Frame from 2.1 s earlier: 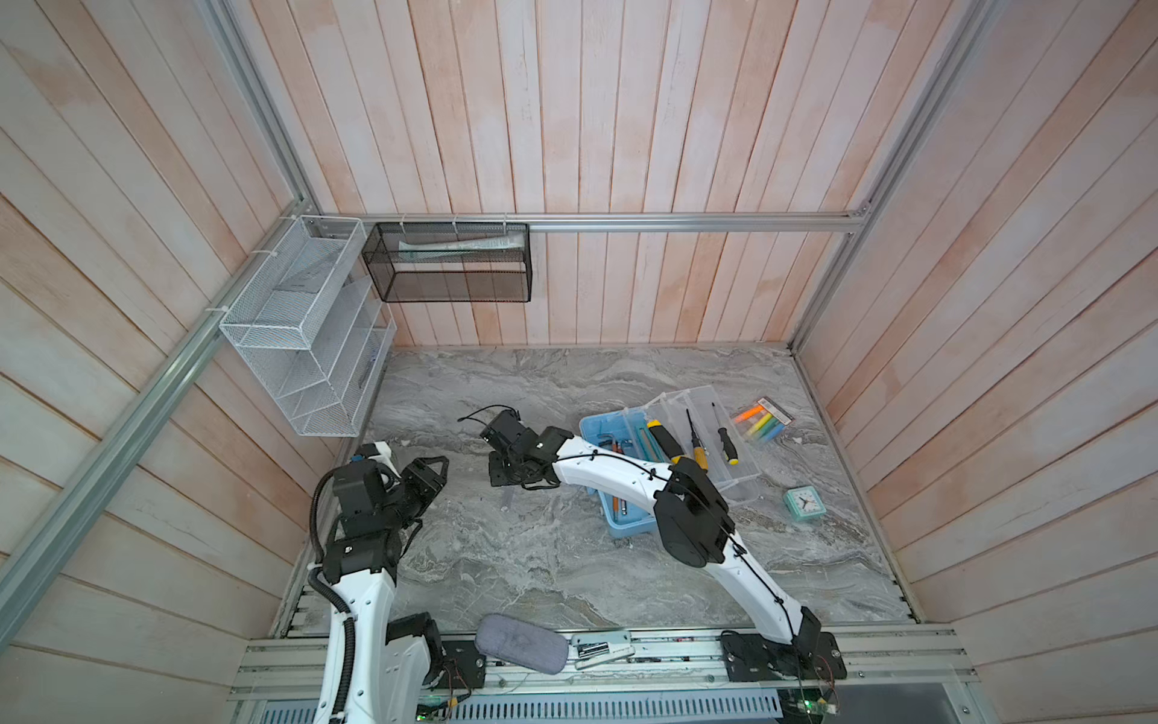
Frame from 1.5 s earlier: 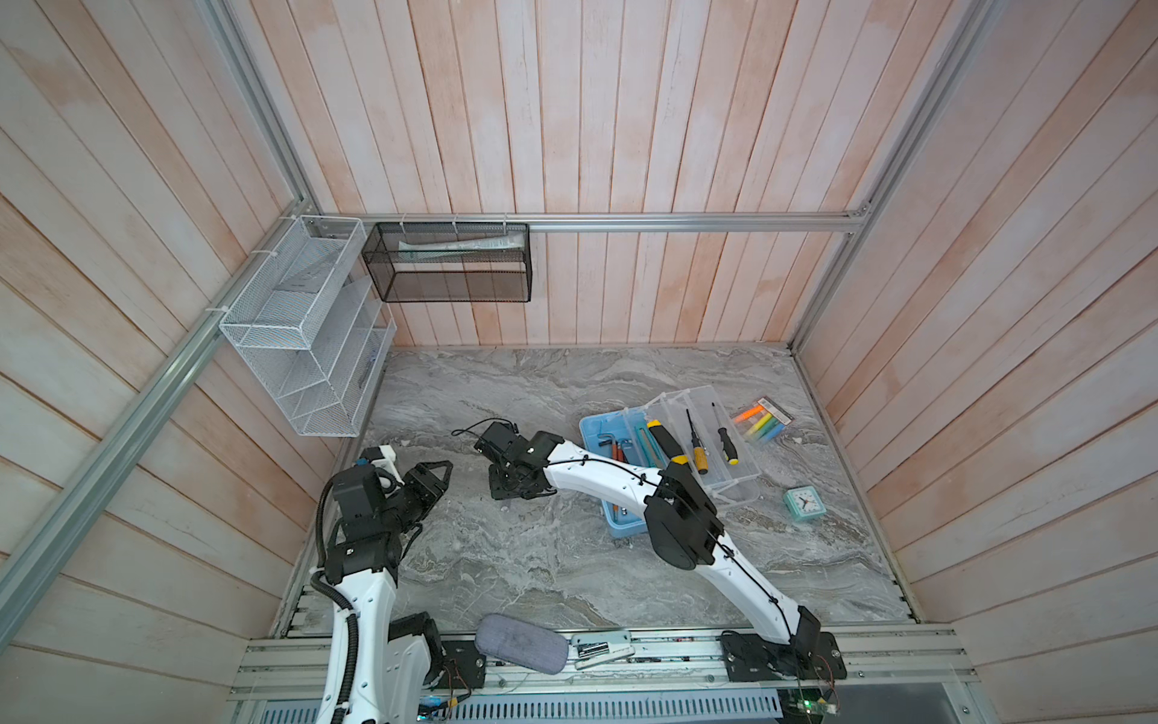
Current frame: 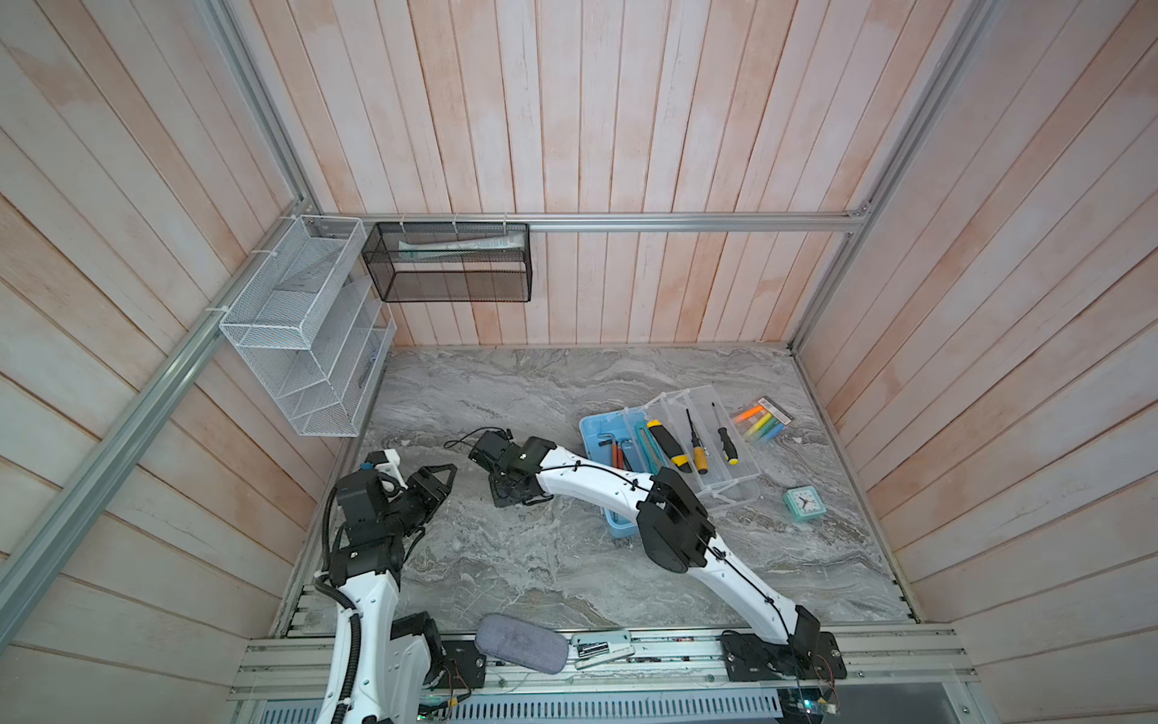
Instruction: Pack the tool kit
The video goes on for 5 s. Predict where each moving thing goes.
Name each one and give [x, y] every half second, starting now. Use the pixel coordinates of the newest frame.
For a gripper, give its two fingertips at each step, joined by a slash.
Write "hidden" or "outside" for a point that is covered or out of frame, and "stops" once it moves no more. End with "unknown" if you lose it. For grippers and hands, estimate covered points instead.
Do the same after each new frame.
blue toolbox with clear lid: [662, 460] [662, 460] [662, 460] [662, 460] [662, 460] [662, 460] [662, 460] [662, 460] [662, 460] [643, 446] [631, 437]
black hex key: hidden hidden [630, 472] [630, 472] [630, 472] [630, 472] [630, 472] [630, 472] [630, 472] [612, 459] [601, 448]
robot's left gripper: [443, 484]/[455, 468] [458, 483]/[471, 469] [506, 462]/[524, 451] [556, 436]/[575, 428] [563, 432]/[582, 424] [564, 432]/[583, 424] [565, 437]/[584, 429] [574, 430]/[592, 423] [576, 430]/[589, 428] [568, 417]/[570, 417] [554, 402]/[556, 402]
robot's right gripper: [510, 492]/[514, 491] [528, 499]/[532, 497] [605, 439]/[609, 438] [706, 436]/[711, 436] [710, 441]/[715, 440] [714, 442]/[719, 441] [713, 447]/[723, 445] [708, 431]/[720, 430] [704, 410]/[716, 409] [709, 411]/[721, 411] [733, 453]/[745, 457]

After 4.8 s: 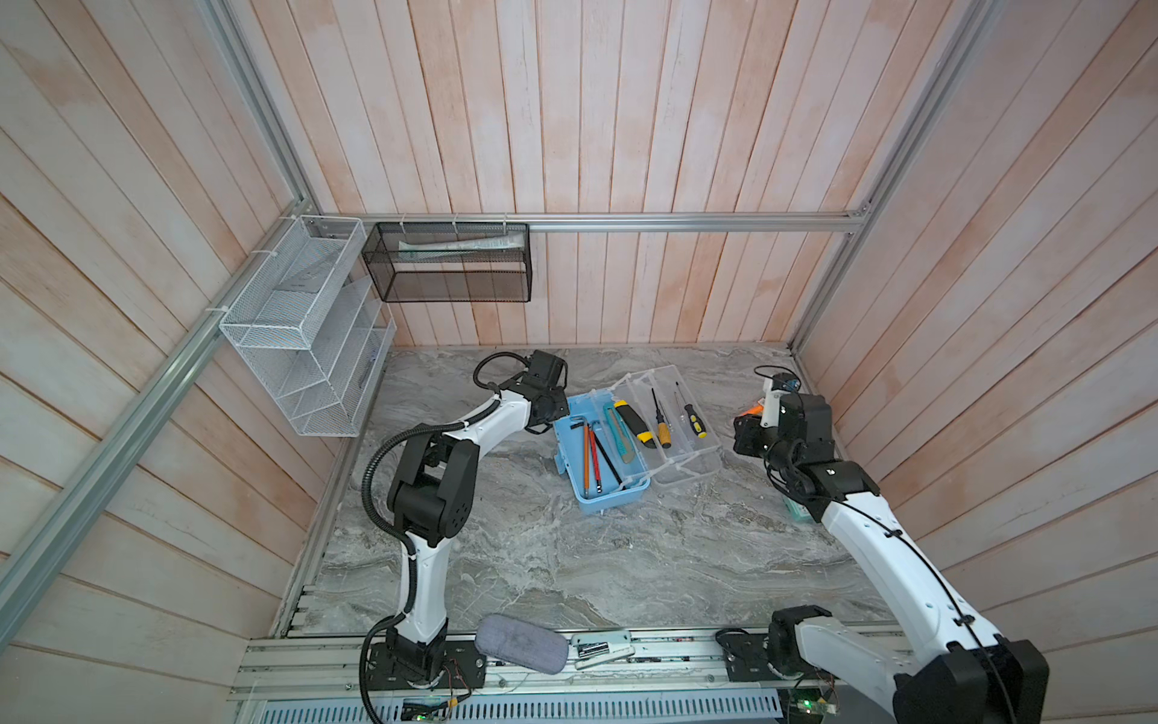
blue toolbox with clear lid: [631, 438] [633, 439] [635, 447] [635, 453] [633, 453] [631, 450] [630, 455] [628, 474] stops
robot's left gripper: [551, 409]/[553, 408] [559, 400]/[561, 399] [564, 407]/[566, 406] [565, 411]/[567, 411] [563, 411]/[565, 410] [569, 413]/[572, 413] [569, 413]/[571, 412] [577, 425]/[580, 424] [557, 416]/[580, 407] [527, 423]/[565, 413] [522, 486]/[562, 482]
robot's right gripper: [735, 420]/[747, 422] [718, 466]/[728, 470] [711, 472]/[720, 476] [712, 481]/[718, 483] [712, 480]/[713, 481] [720, 453]/[721, 453] [669, 424]/[675, 424] [638, 426]/[646, 424] [634, 435]/[644, 433] [661, 428]/[667, 429] [661, 445]/[668, 447]

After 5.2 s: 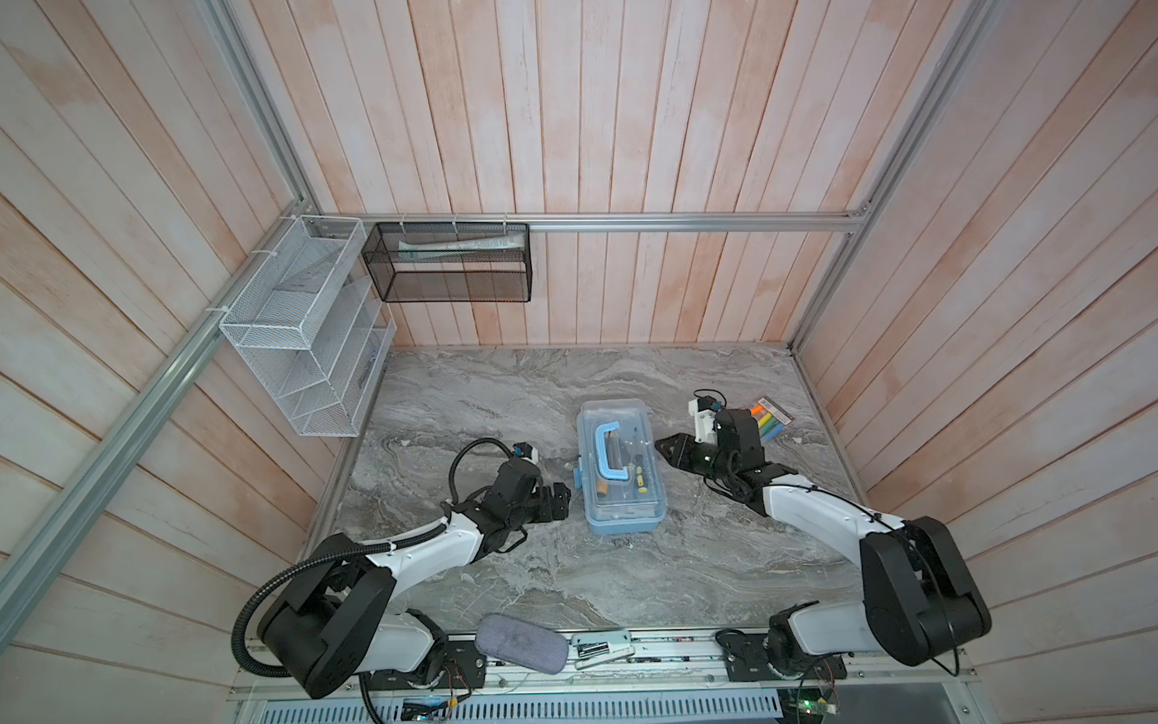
robot's left gripper: [530, 497]/[569, 494] [537, 498]/[577, 497] [542, 488]/[582, 488] [538, 485]/[579, 484] [525, 486]/[566, 485] [535, 489]/[574, 495] [546, 479]/[584, 486] [542, 473]/[581, 478] [534, 467]/[573, 470] [538, 459]/[575, 459] [548, 457]/[575, 452]

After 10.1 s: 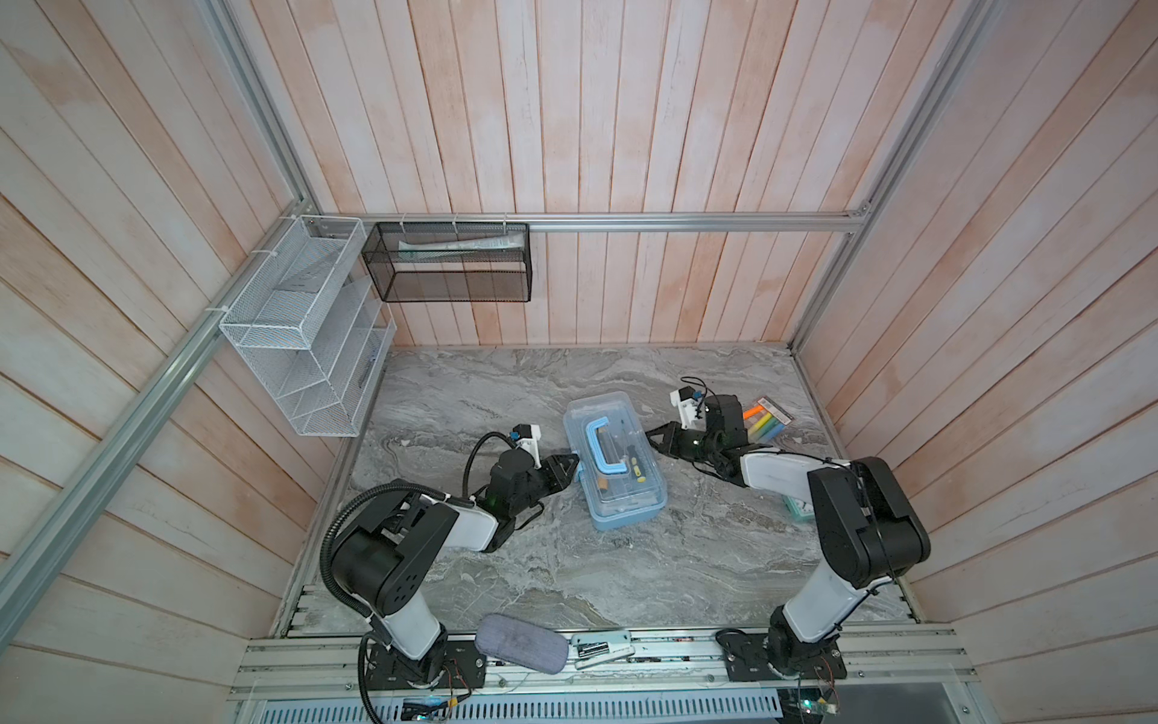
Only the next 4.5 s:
robot's left gripper: [570, 463]/[579, 459] [576, 463]/[584, 458] [572, 462]/[582, 456] [552, 455]/[576, 447] [485, 431]/[530, 427] [398, 436]/[444, 421] [404, 443]/[448, 431] [412, 455]/[456, 445] [412, 445]/[456, 435] [412, 445]/[456, 435]
robot's right gripper: [643, 436]/[643, 436] [643, 435]/[644, 435] [644, 439]/[644, 439] [652, 437]/[658, 440] [672, 410]/[704, 416] [677, 430]/[717, 428] [717, 424]/[762, 429] [749, 443]/[795, 453] [753, 433]/[798, 444] [752, 434]/[797, 443]

